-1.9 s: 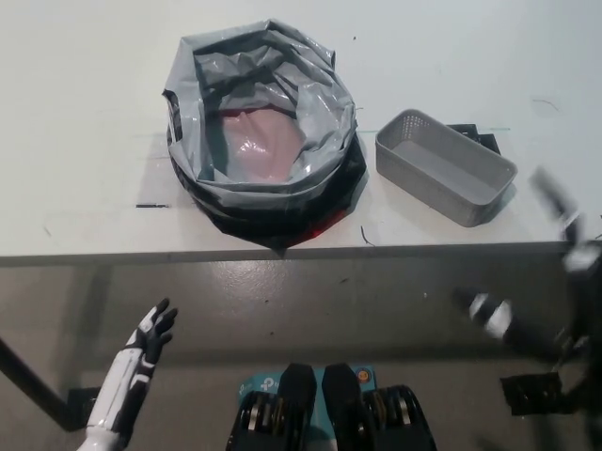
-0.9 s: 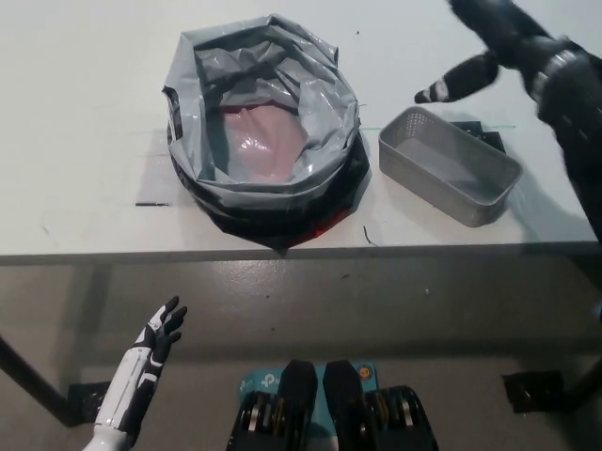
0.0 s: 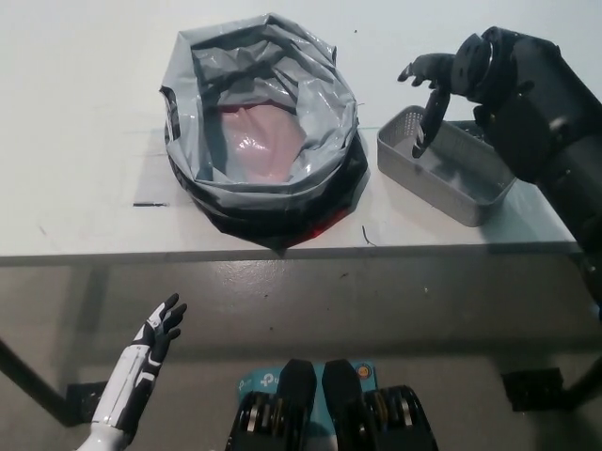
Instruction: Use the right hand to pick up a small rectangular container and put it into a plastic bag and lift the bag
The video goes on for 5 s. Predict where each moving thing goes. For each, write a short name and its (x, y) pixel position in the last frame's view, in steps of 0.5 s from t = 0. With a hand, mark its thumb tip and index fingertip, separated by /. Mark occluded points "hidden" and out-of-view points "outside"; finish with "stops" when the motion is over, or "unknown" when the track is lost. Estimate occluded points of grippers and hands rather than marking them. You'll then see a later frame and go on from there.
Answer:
grey rectangular perforated container: (446, 166) (446, 166) (446, 166) (442, 170) (441, 171) (436, 155) (448, 119) (451, 53) (383, 6) (236, 39) (217, 79)
left robot hand: (163, 336)/(176, 295) (160, 336)/(173, 295) (155, 342)/(168, 299) (147, 351)/(160, 308) (146, 350)/(159, 306) (142, 350)/(155, 306) (136, 358)/(149, 314) (134, 362)/(147, 319) (132, 369)/(146, 326) (139, 365)/(153, 322) (146, 350)/(161, 307)
right robot hand: (416, 156)/(399, 80) (420, 167)/(407, 90) (421, 174)/(412, 100) (416, 196)/(411, 124) (412, 196)/(412, 135) (401, 155)/(419, 142) (426, 97)/(451, 91) (445, 32)/(471, 31) (379, 0)/(406, 0) (205, 8)/(234, 2) (172, 50)/(201, 38)

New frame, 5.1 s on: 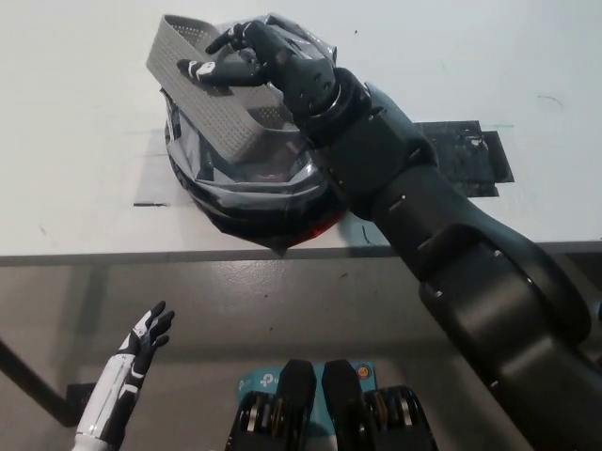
grey rectangular perforated container: (226, 89) (240, 92) (252, 124) (262, 128) (265, 127) (265, 127) (263, 127) (262, 127) (258, 129) (249, 134) (250, 143)
black and grey plastic bag: (264, 134) (264, 134) (265, 135) (268, 136) (269, 136) (269, 136) (269, 136) (268, 137) (266, 137) (263, 139) (270, 146)
left robot hand: (148, 346)/(163, 303) (149, 343)/(164, 300) (150, 345)/(165, 301) (146, 347)/(163, 301) (144, 354)/(161, 309) (143, 363)/(159, 319) (142, 369)/(158, 325) (142, 370)/(158, 327) (142, 370)/(158, 327) (142, 368)/(158, 325) (144, 358)/(159, 313)
right robot hand: (179, 65)/(207, 51) (194, 69)/(223, 41) (210, 107)/(235, 88) (215, 132)/(235, 70) (198, 69)/(235, 21) (245, 30)/(292, 0) (303, 66)/(346, 8) (321, 112)/(359, 44) (323, 135)/(360, 82) (310, 126)/(349, 86) (311, 110)/(349, 90)

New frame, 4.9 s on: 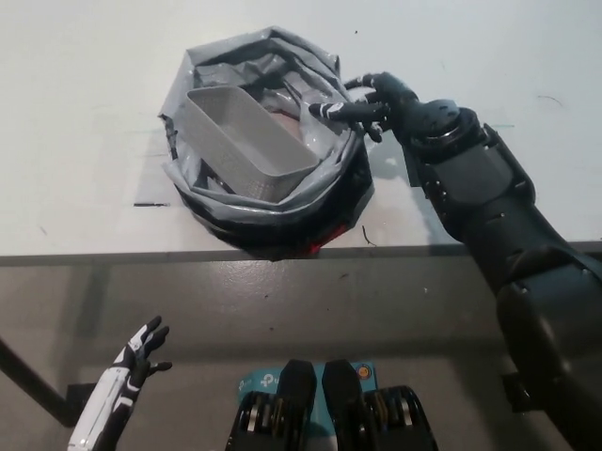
grey rectangular perforated container: (247, 142) (254, 140) (238, 110) (157, 37) (139, 10) hidden hidden (111, 86) (141, 158) (158, 148) (185, 147)
black and grey plastic bag: (268, 145) (278, 141) (283, 107) (222, 42) (208, 21) (162, 8) (130, 2) (166, 77) (186, 147) (194, 135) (209, 141)
left robot hand: (144, 361)/(159, 317) (145, 348)/(160, 303) (145, 345)/(159, 299) (145, 342)/(159, 298) (147, 344)/(161, 299) (152, 348)/(166, 302) (157, 349)/(169, 302) (164, 347)/(174, 300) (171, 345)/(182, 298) (176, 342)/(185, 294) (182, 343)/(188, 293)
right robot hand: (309, 109)/(344, 86) (314, 101)/(361, 88) (305, 35)/(349, 28) (245, 4)/(284, 3) (230, 0)/(268, 0) outside outside (193, 0)/(230, 0) (201, 56)/(235, 60) (209, 85)/(263, 74) (214, 45)/(254, 0)

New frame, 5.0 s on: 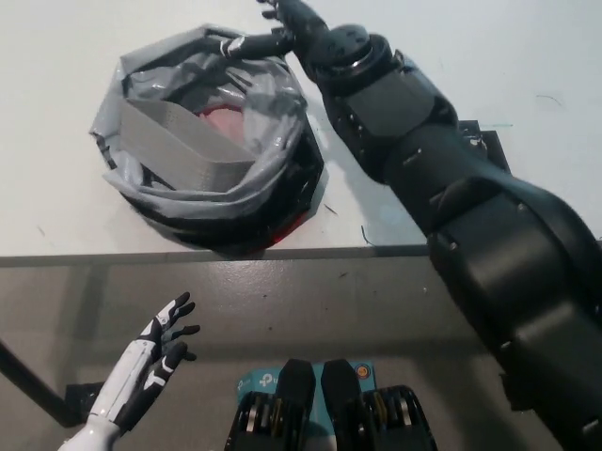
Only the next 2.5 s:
grey rectangular perforated container: (184, 148) (196, 147) stops
left robot hand: (182, 343)/(188, 293) (181, 338)/(190, 290) (181, 330)/(191, 284) (186, 306)/(194, 260) (186, 291)/(192, 247) (180, 291)/(188, 246)
right robot hand: (213, 48)/(252, 0) (234, 3)/(276, 0) (277, 24)/(330, 0) (421, 195)/(468, 124) (452, 292)/(503, 199) (440, 325)/(504, 215)

